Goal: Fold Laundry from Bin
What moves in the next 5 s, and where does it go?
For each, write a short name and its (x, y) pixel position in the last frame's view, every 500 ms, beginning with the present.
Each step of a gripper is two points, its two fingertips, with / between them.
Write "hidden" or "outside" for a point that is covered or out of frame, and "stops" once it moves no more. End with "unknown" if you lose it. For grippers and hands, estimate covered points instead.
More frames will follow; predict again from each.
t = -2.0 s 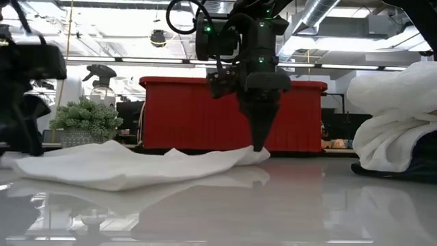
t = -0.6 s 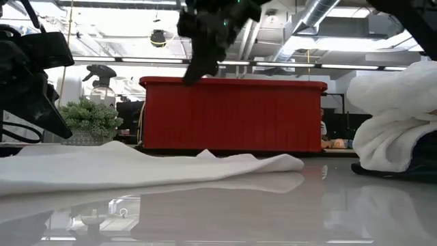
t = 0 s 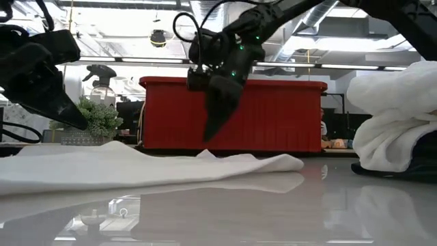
white hand towel: (137, 167) (137, 167) (137, 167) (140, 167) (183, 161) stops
robot's left gripper: (87, 127)/(87, 125) (94, 127)/(95, 126) (95, 127)/(97, 126) (95, 127)/(97, 126) (99, 124)/(100, 122) (127, 97)/(106, 94) (130, 115)/(81, 126) (124, 151)/(96, 163) (74, 159)/(39, 172) (71, 167)/(69, 168) (70, 171)/(69, 171)
robot's right gripper: (202, 142)/(202, 142) (231, 164)/(231, 164) (201, 143)/(201, 143) (215, 169)/(215, 169) (231, 157)/(232, 157) (240, 61)/(241, 65) (283, 13)/(284, 24) (308, 47)/(305, 53) (301, 73)/(296, 80) (295, 69)/(286, 78) (294, 129)/(272, 133)

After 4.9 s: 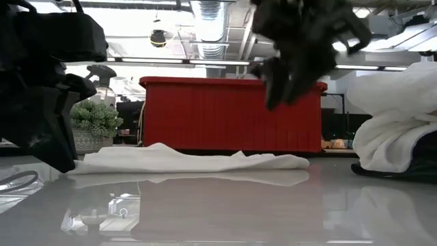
white hand towel: (184, 161) (184, 161) (184, 161) (184, 161) (189, 155) (200, 130) (205, 122) (204, 126) (203, 129) (199, 131) (199, 132)
robot's left gripper: (73, 170)/(73, 170) (71, 170)/(71, 170) (73, 169)/(73, 169) (73, 169)/(73, 169) (88, 144)/(88, 144) (129, 82)/(129, 82) (142, 80)/(142, 80) (143, 88)/(143, 88) (149, 90)/(149, 90) (152, 94)/(152, 94) (150, 99)/(150, 99)
robot's right gripper: (283, 106)/(265, 111) (304, 182)/(282, 179) (294, 161)/(276, 158) (294, 179)/(282, 175) (304, 162)/(303, 161) (295, 112)/(295, 113) (278, 110)/(277, 110) (264, 123)/(264, 123) (259, 124)/(259, 124) (249, 121)/(249, 122) (242, 118)/(244, 118)

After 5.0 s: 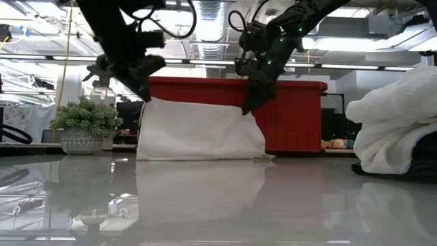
white hand towel: (199, 132) (199, 139) (200, 146) (200, 152) (202, 152) (213, 156) (222, 159) (222, 159) (222, 159) (222, 158) (218, 156)
robot's left gripper: (150, 99)/(150, 99) (140, 107)/(144, 109) (153, 107)/(157, 109) (152, 106)/(156, 107) (149, 110)/(152, 110) (143, 110)/(147, 111) (139, 110)/(141, 111) (123, 83)/(126, 83) (107, 62)/(110, 61) (105, 65)/(107, 64) (102, 66)/(105, 65)
robot's right gripper: (242, 118)/(244, 118) (232, 134)/(237, 136) (244, 131)/(239, 130) (226, 152)/(220, 145) (215, 161)/(213, 157) (243, 172)/(237, 170) (209, 102)/(202, 105) (204, 118)/(195, 122) (203, 141)/(193, 144) (211, 151)/(207, 152) (209, 121)/(209, 122)

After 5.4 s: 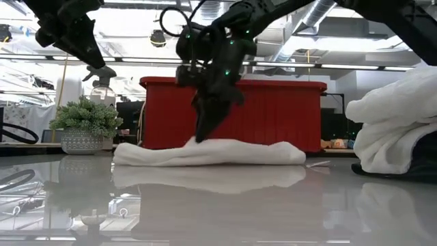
white hand towel: (210, 154) (206, 154) (206, 154) (206, 154) (205, 154) (218, 153) stops
robot's left gripper: (102, 67)/(105, 65) (112, 63)/(116, 60) (163, 109)/(163, 109) (168, 138)/(168, 138) (168, 139)/(168, 139) (168, 167)/(168, 167) (169, 170)/(169, 170) (174, 161)/(174, 161) (193, 91)/(193, 91) (219, 105)/(219, 105) (223, 162)/(223, 162)
robot's right gripper: (197, 144)/(196, 143) (236, 130)/(233, 133) (247, 128)/(246, 136) (253, 153)/(251, 156) (251, 158)/(250, 159) (260, 143)/(259, 144) (285, 148)/(285, 148) (286, 140)/(285, 140) (289, 72)/(288, 77) (309, 68)/(310, 76) (317, 59)/(319, 68)

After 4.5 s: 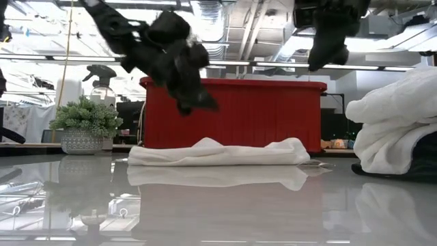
white hand towel: (220, 154) (220, 154) (218, 154) (215, 155) (210, 155) (200, 155) (190, 156) (188, 156) stops
robot's left gripper: (219, 105)/(219, 105) (223, 162)/(223, 162) (208, 173)/(208, 173) (209, 170)/(209, 170) (210, 166)/(210, 166) (190, 167)/(190, 167) (189, 160)/(189, 160) (196, 127)/(196, 127) (167, 138)/(167, 138) (168, 152)/(168, 152) (173, 150)/(182, 140)
robot's right gripper: (309, 68)/(310, 76) (317, 59)/(319, 68) (283, 109)/(297, 116) (257, 144)/(281, 154) (247, 153)/(271, 164) (237, 157)/(260, 168) (227, 150)/(247, 163) (227, 149)/(246, 161) (219, 147)/(239, 161) (218, 158)/(239, 172) (219, 160)/(240, 173)

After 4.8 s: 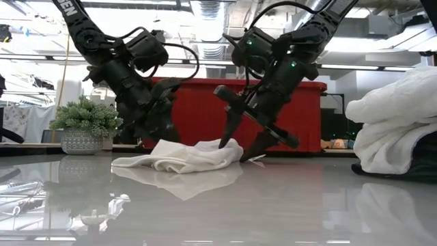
white hand towel: (185, 156) (186, 156) (187, 156) (191, 153) (206, 137) (220, 122) (234, 113) (242, 136) (249, 144) (251, 143) (254, 145)
robot's left gripper: (174, 147)/(179, 143) (166, 169)/(179, 157) (170, 172)/(171, 171) (179, 167)/(179, 167) (199, 143)/(199, 143) (211, 103)/(211, 103) (219, 64)/(219, 64) (190, 113)/(190, 113) (191, 112)/(191, 112) (178, 65)/(178, 65) (159, 77)/(159, 77)
robot's right gripper: (218, 160)/(239, 173) (220, 162)/(241, 175) (221, 164)/(240, 175) (231, 170)/(231, 171) (231, 143)/(232, 143) (245, 113)/(245, 114) (243, 70)/(243, 71) (252, 126)/(252, 126) (285, 102)/(288, 112) (265, 55)/(258, 71) (265, 145)/(252, 137)

